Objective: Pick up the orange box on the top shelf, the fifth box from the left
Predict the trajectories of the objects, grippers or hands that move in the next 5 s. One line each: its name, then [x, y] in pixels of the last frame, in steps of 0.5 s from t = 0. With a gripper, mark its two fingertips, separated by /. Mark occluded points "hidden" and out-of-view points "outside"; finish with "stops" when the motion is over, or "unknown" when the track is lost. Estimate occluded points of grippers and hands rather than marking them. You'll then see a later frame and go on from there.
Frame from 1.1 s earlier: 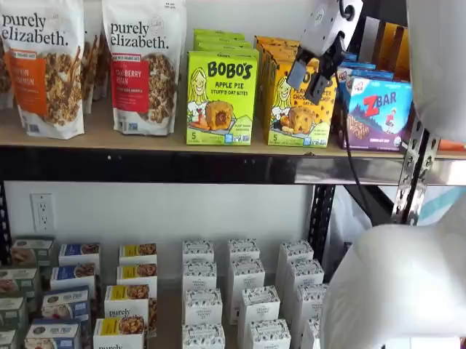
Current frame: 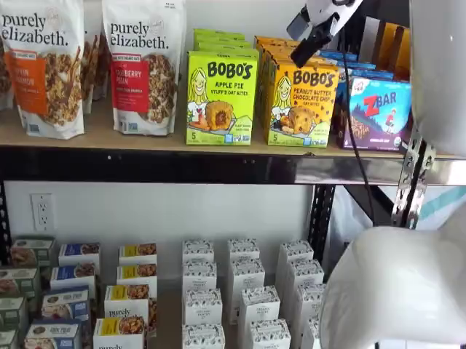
robot gripper: [298, 63]/[292, 34] [308, 73]/[302, 43] [314, 85]/[306, 54] [317, 90]/[307, 59] [320, 93]/[308, 63] [319, 96]/[308, 66] [320, 100]/[309, 70] [319, 101]/[309, 72] [318, 101]/[309, 75] [317, 101]/[309, 78] [316, 100]/[309, 80]

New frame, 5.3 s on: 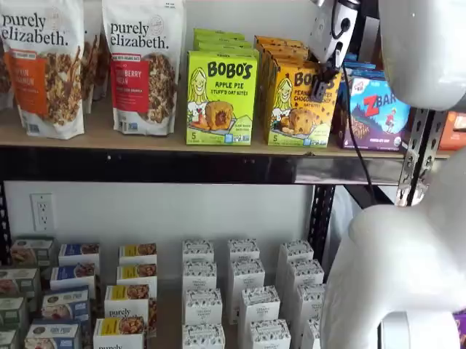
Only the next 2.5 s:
orange Bobo's peanut butter chocolate chip box: [302, 103] [302, 103] [303, 101] [305, 95] [311, 90] [321, 92]
robot gripper: [315, 100]/[309, 82] [314, 99]/[310, 83] [316, 96]/[311, 80] [319, 90]/[313, 74] [325, 87]/[319, 70] [337, 89]/[330, 73]

